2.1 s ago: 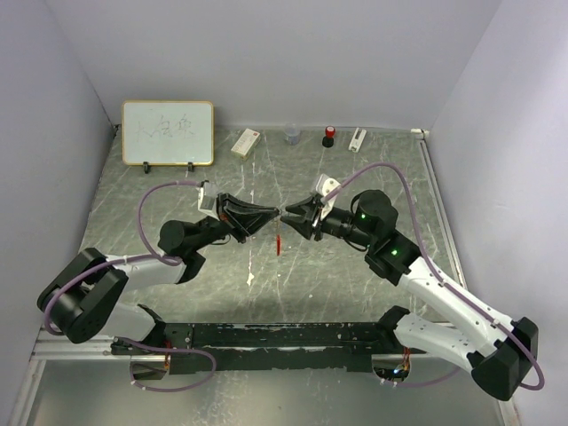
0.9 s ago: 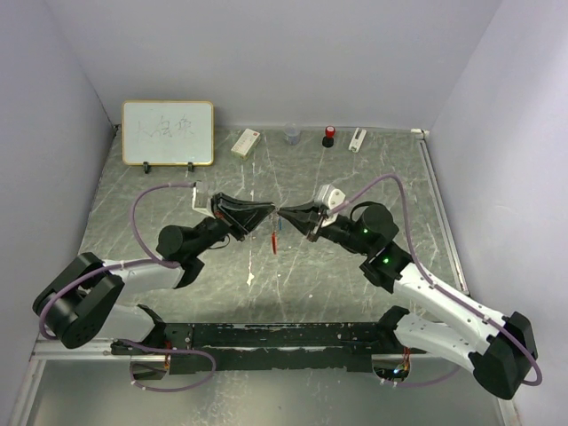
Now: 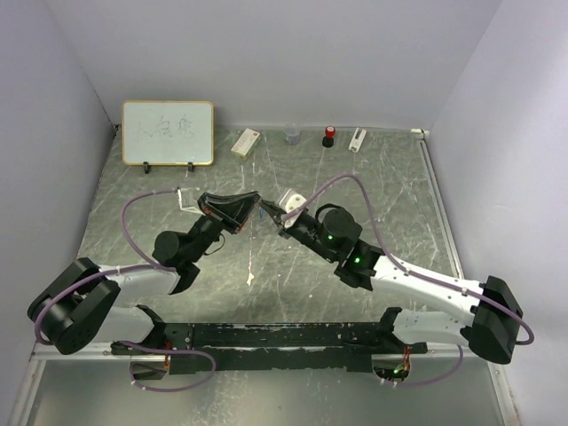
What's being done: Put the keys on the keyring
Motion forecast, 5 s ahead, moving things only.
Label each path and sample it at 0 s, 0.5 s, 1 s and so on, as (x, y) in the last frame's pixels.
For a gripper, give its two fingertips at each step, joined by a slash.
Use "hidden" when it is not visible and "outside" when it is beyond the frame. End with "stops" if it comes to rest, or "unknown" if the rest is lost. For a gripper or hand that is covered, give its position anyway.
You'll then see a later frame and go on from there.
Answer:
metal keyring holder with red handle: (246, 218) hidden (233, 205) (248, 210) (254, 216) (257, 219) (265, 222) (269, 224) (271, 223) (269, 218) (267, 216)
key with blue tag: (261, 211) (253, 203) (242, 189) (248, 195) (258, 201) (268, 205) (276, 210) (277, 212) (275, 211) (272, 208) (267, 205)
robot's left gripper: (258, 192)/(258, 192) (249, 187)/(249, 187) (235, 176)/(235, 176) (242, 181)/(242, 181) (251, 188)/(251, 188) (265, 192)/(265, 192) (273, 197)/(273, 197) (275, 197)/(275, 197) (270, 197)/(270, 197) (267, 193)/(267, 193) (264, 190)/(264, 190)
robot's right gripper: (258, 205)/(259, 203) (248, 206)/(252, 200) (267, 236)/(274, 225) (278, 220)/(290, 206) (275, 215)/(288, 200) (283, 218)/(297, 202) (300, 223)/(316, 208) (295, 228)/(310, 213) (281, 235)/(296, 220) (275, 233)/(291, 219) (294, 219)/(314, 207)

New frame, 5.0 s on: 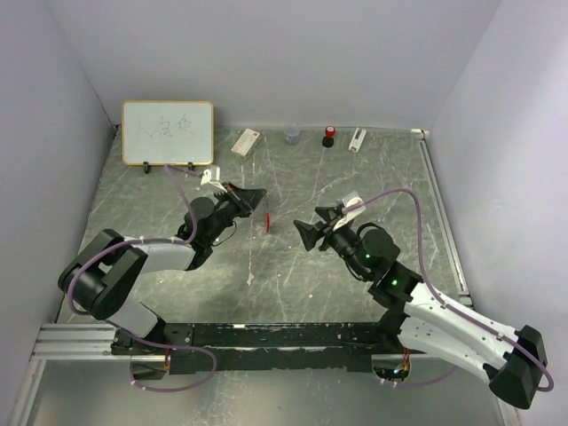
key with blue tag: (267, 205) (278, 213) (303, 216) hidden hidden hidden hidden hidden hidden hidden hidden
robot's left gripper: (265, 190)/(265, 190) (277, 201)/(277, 201) (290, 200)/(294, 200) (267, 191)/(274, 191) (222, 183)/(238, 179) (210, 197)/(227, 193) (201, 199)/(218, 194) (198, 201)/(216, 195) (197, 202)/(216, 196) (197, 202)/(215, 196) (210, 206)/(226, 202)
robot's right gripper: (295, 220)/(315, 207) (302, 223)/(325, 212) (305, 224)/(328, 213) (301, 225)/(324, 214) (275, 221)/(295, 211) (249, 221)/(267, 211) (236, 215)/(250, 207) (240, 221)/(250, 216) (240, 217)/(247, 214) (251, 217)/(252, 217) (270, 209)/(271, 208)

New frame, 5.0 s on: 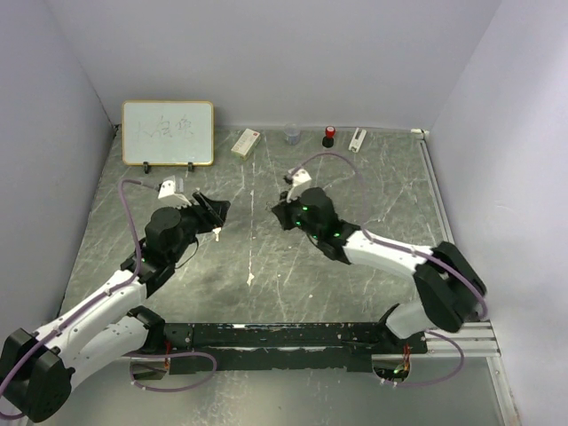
metal keyring holder with red handle: hidden (271, 226) (274, 219) (274, 209) (276, 202) (277, 201) (280, 193) (282, 188) (284, 189) (282, 200) (280, 211)
key with blue tag: hidden (263, 262) (266, 251) (266, 243) (272, 232) (271, 231) (274, 221) (272, 219) (275, 216) (274, 222) (280, 228)
robot's left gripper: (211, 205)/(227, 202) (219, 198)/(233, 198) (224, 198)/(236, 200) (222, 199)/(235, 201) (217, 199)/(231, 200) (214, 197)/(229, 197) stops
robot's right gripper: (273, 208)/(274, 208) (275, 212)/(276, 211) (272, 214)/(273, 213) (273, 197)/(274, 197) (278, 182)/(279, 182) (280, 181)/(281, 181) (283, 173)/(284, 173) (285, 167)/(286, 167) (285, 166)/(286, 167) (292, 184)/(293, 184) (261, 206)/(263, 206)

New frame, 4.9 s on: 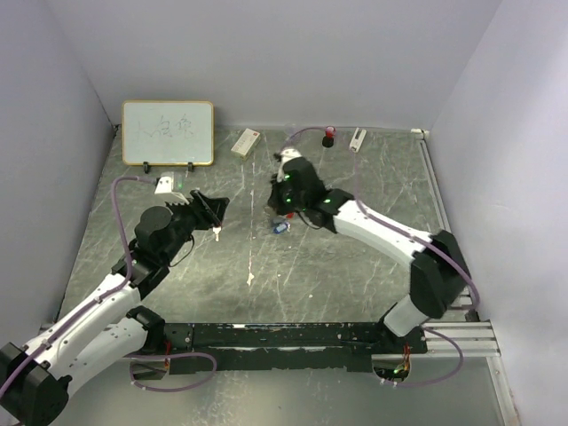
metal keyring holder with red handle: (280, 209) (273, 225) (272, 228) (272, 228) (273, 228) (275, 227) (276, 225) (277, 225) (278, 225) hidden hidden
key with blue tag: (280, 228) hidden hidden hidden hidden hidden hidden hidden hidden hidden (304, 201)
robot's right gripper: (268, 203)/(270, 202) (254, 225)/(255, 225) (247, 226)/(254, 223) (250, 227)/(257, 224) (253, 235)/(259, 232) (258, 234)/(259, 234) (268, 226)/(273, 225) (259, 228)/(266, 226) (259, 229)/(264, 227) (265, 229)/(266, 229) (273, 230)/(278, 228)

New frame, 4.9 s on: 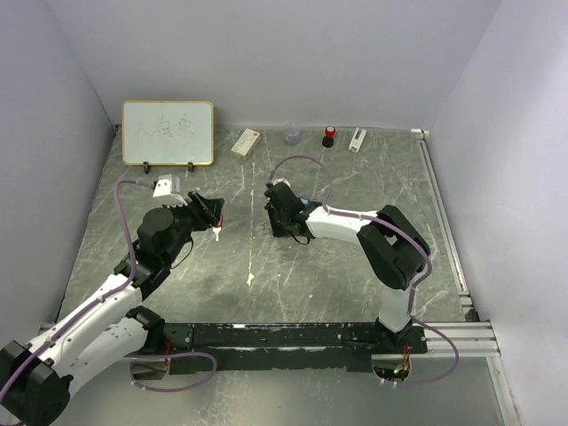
metal keyring holder with red handle: hidden (287, 225) (287, 225) hidden (294, 217) stops
robot's right gripper: (273, 230)/(276, 229) (275, 221)/(283, 218) (270, 229)/(279, 225) (271, 233)/(280, 226) (275, 238)/(286, 225) (279, 246)/(286, 232) (272, 238)/(277, 227) (270, 237)/(275, 226) (269, 237)/(273, 227) (267, 234)/(270, 227) (268, 230)/(269, 228)

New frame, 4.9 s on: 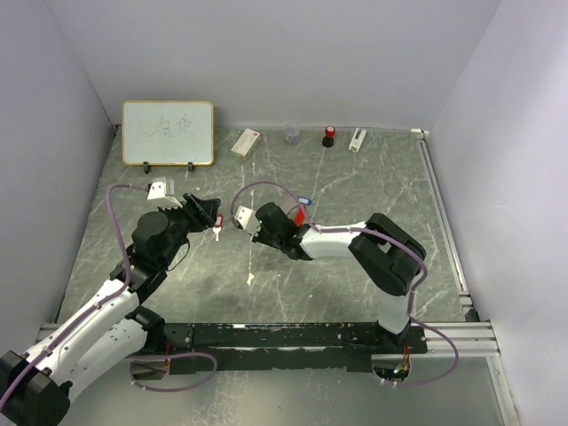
metal keyring holder with red handle: (294, 217) (286, 219) (275, 215) (268, 212) (275, 214) (280, 205) (280, 201) (283, 206) (285, 210) stops
key with blue tag: (304, 201) hidden hidden (278, 233) (269, 240) (288, 225) hidden hidden hidden (297, 226) (297, 224)
robot's left gripper: (200, 201)/(217, 199) (200, 201)/(216, 199) (197, 201)/(214, 199) (199, 200)/(215, 198) (207, 200)/(222, 199) (211, 202)/(227, 201) (214, 206)/(229, 204) (213, 218)/(227, 216) (215, 215)/(230, 214) (222, 218)/(237, 217) (219, 219)/(234, 218)
robot's right gripper: (268, 232)/(269, 229) (273, 212)/(274, 211) (270, 200)/(271, 199) (272, 188)/(273, 187) (282, 187)/(283, 185) (289, 184)/(291, 183) (289, 185)/(290, 185) (290, 189)/(291, 188) stops

